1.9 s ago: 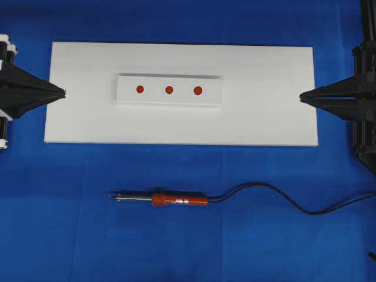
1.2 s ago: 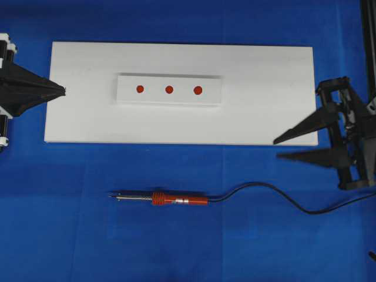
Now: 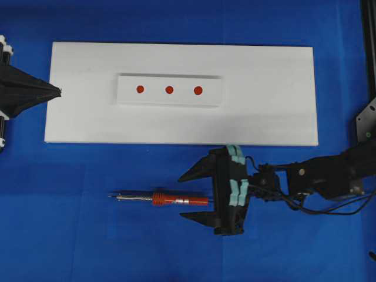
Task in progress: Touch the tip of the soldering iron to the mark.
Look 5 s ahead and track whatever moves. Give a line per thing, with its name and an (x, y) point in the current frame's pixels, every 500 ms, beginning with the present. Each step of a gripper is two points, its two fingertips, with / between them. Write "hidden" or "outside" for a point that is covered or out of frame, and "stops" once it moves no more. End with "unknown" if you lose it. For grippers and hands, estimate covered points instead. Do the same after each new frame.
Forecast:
red-handled soldering iron: (161, 199) (161, 199) (161, 200) (161, 198) (168, 195) (174, 191) (178, 115) (181, 68) (190, 71) (199, 74) (200, 74)
robot's right gripper: (184, 217)/(185, 179) (172, 220)/(175, 184) (172, 203)/(172, 199) (172, 203)/(172, 198) (185, 202)/(185, 196) (190, 194)/(190, 188) (192, 119)/(193, 113) (195, 73)/(196, 68) (208, 78)/(208, 72) (213, 79)/(214, 74) (213, 79)/(213, 74)

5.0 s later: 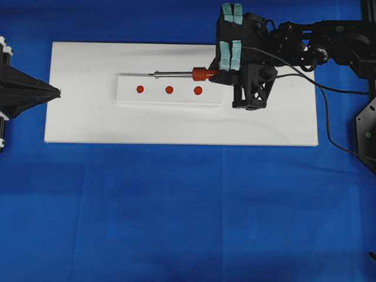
red-handled soldering iron: (200, 74) (196, 77) (192, 82) (188, 87) (187, 88) (187, 88) (186, 88) (186, 81) (189, 73) (202, 73) (212, 74)
robot's right gripper: (213, 79)/(213, 74) (212, 80)/(213, 75) (200, 88)/(201, 83) (199, 92)/(199, 87) (198, 92)/(199, 87) (198, 92)/(199, 87) (198, 92)/(199, 87) (198, 86)/(199, 81) (202, 77)/(202, 72) (215, 78)/(216, 73) (236, 82)/(236, 77)

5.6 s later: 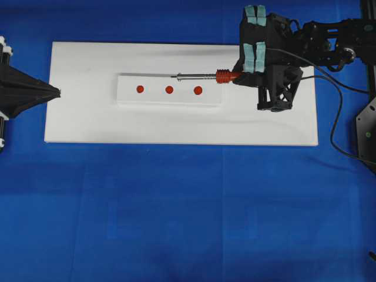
red-handled soldering iron: (223, 76) (223, 76) (222, 79) (218, 87) (217, 88) (216, 89) (216, 89) (217, 88) (218, 76) (223, 60) (236, 67)
robot's right gripper: (237, 81)/(237, 76) (237, 81)/(237, 76) (236, 84)/(236, 78) (230, 91)/(231, 87) (229, 93)/(229, 88) (228, 93)/(229, 88) (228, 93)/(229, 88) (228, 93)/(229, 89) (230, 83)/(230, 78) (236, 65)/(237, 60) (248, 72)/(249, 67)

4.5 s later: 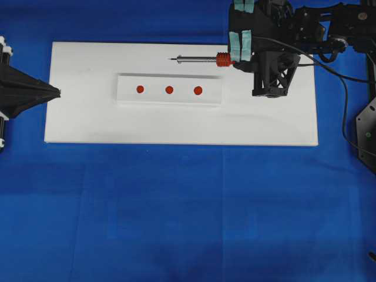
red-handled soldering iron: (224, 59) (237, 68) (264, 75) (262, 75) (261, 76) (259, 77) (252, 81) (245, 86) stops
robot's right gripper: (236, 66)/(237, 60) (251, 74)/(251, 68) (277, 81)/(278, 76) (276, 85)/(276, 79) (272, 83)/(273, 78) (272, 83)/(272, 78) (265, 86)/(266, 81) (256, 94)/(257, 89) stops

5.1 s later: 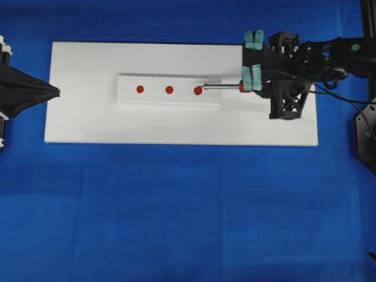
red-handled soldering iron: (246, 86) (254, 74) (254, 97) (232, 125) (204, 152) (176, 180) (166, 191) (162, 196) stops
robot's right gripper: (258, 92)/(259, 87) (269, 78)/(270, 73) (267, 96)/(268, 91) (266, 161)/(266, 156) (254, 181)/(254, 175) (198, 186)/(199, 180) (179, 187)/(180, 181) (176, 201)/(177, 196) (174, 202)/(175, 197) (173, 217)/(177, 181) (180, 208)/(186, 167)

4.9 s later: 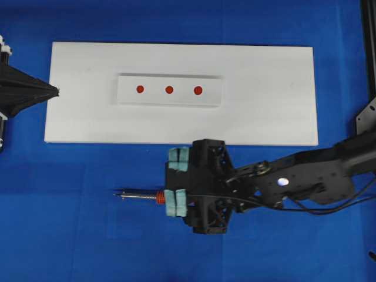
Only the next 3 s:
robot's right gripper: (177, 209)/(183, 169) (180, 163)/(189, 123) (178, 116)/(189, 77) (248, 96)/(260, 55) (307, 100)/(315, 60) (310, 109)/(317, 70) (310, 110)/(316, 70)

